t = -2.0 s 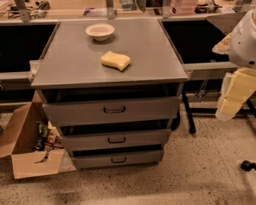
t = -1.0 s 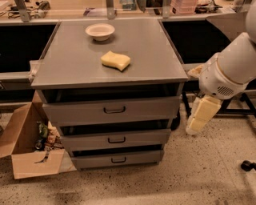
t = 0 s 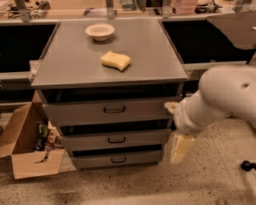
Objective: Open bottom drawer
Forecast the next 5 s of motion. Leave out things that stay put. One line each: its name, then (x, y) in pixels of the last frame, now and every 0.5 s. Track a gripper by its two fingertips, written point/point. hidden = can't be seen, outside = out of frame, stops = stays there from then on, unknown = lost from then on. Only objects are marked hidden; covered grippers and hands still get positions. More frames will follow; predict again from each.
robot gripper with yellow fingers: (165, 105)/(174, 161) (158, 116)/(168, 169) (151, 127)/(162, 177) (145, 137)/(157, 184) (142, 145)/(151, 188) (138, 153)/(145, 193) (137, 155)/(144, 193) (137, 155)/(144, 192) (138, 155)/(144, 189) (140, 150)/(144, 182) (140, 148)/(142, 179)

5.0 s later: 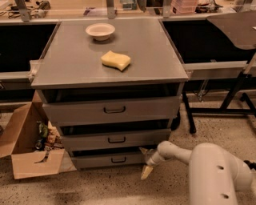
grey drawer with black handle: (118, 158) (118, 159) (118, 160) (118, 161) (118, 163) (118, 164) (118, 164) (118, 165) (119, 165) (119, 167) (119, 171)
robot gripper with yellow fingers: (140, 148)/(142, 179) (140, 150)/(141, 174) (140, 153)/(140, 169) (139, 155)/(139, 167) (139, 158)/(139, 169) (139, 160)/(140, 170) (138, 157)/(139, 171) (140, 151)/(141, 178) (139, 154)/(142, 185) (138, 162)/(142, 190) (138, 173)/(140, 190)

